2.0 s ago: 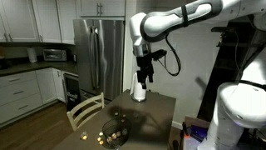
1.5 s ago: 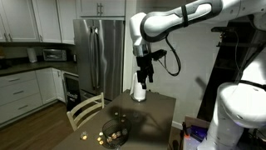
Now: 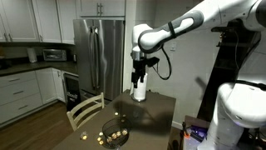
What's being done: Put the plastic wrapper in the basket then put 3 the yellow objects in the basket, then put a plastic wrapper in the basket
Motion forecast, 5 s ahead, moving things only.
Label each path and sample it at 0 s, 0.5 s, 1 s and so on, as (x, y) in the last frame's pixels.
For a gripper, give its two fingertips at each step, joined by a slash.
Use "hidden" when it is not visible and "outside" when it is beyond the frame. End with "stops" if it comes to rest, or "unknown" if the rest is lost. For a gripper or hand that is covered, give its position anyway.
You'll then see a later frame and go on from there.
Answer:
clear plastic wrapper: (136, 115) (136, 115) (136, 115) (136, 115) (136, 115) (136, 115) (136, 115) (136, 114) (135, 114) (132, 113) (127, 111)
gripper: (142, 82)/(136, 88) (137, 88)/(131, 94) (139, 95)/(133, 100) (139, 101)/(133, 106) (138, 106)/(132, 110) (138, 110)/(133, 115) (139, 112)/(134, 117) (138, 115)/(135, 119) (137, 116)/(135, 117) (133, 113)/(133, 113) (130, 107)/(130, 107)

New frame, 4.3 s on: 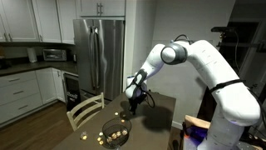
clear plastic wrapper: (134, 114) (129, 112) (123, 110) (119, 110) (115, 116) (112, 126) (110, 133) (110, 133) (110, 133) hidden hidden
gripper: (134, 114)/(134, 114) (131, 109)/(131, 109) (126, 106)/(126, 106) (119, 109)/(119, 109) (116, 115)/(116, 115) (120, 120)/(120, 120) (121, 118)/(120, 123) (118, 118)/(117, 129) (117, 124)/(117, 137) (117, 129)/(119, 141) (116, 134)/(117, 146)

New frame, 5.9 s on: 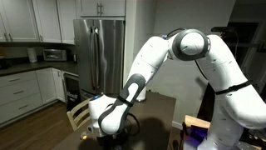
gripper: outside outside outside outside outside outside outside outside (103, 144)/(103, 144) (104, 122)/(104, 123) (111, 128)/(111, 129)

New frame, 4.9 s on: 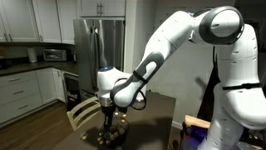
small yellow candy: (106, 130) (111, 132) (121, 141) (121, 141) hidden hidden hidden hidden hidden hidden hidden
gripper: (110, 126)/(110, 127) (114, 128)/(113, 131) (115, 124)/(111, 133) (110, 127)/(106, 142) (103, 140)/outside outside outside outside outside outside outside

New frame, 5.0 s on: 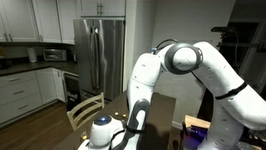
small yellow candy: hidden hidden hidden hidden hidden hidden hidden (103, 126) (109, 118) (113, 120) (116, 125)
gripper: outside outside outside outside outside outside (96, 144)/(96, 145) (102, 124)/(102, 125) (111, 117)/(110, 118) (117, 115)/(116, 116) (120, 119)/(118, 126)

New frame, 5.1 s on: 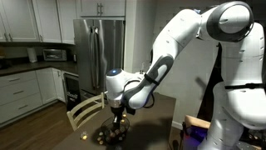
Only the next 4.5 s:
small yellow candy: (116, 126) (123, 135) stops
gripper: (120, 119)/(118, 127) (120, 117)/(116, 129) (120, 116)/(115, 127) (122, 114)/(114, 123) (123, 106)/(114, 113) (128, 101)/(120, 107) (131, 100)/(123, 105) (130, 100)/(124, 107) (129, 100)/(124, 107) (129, 103)/(124, 109)

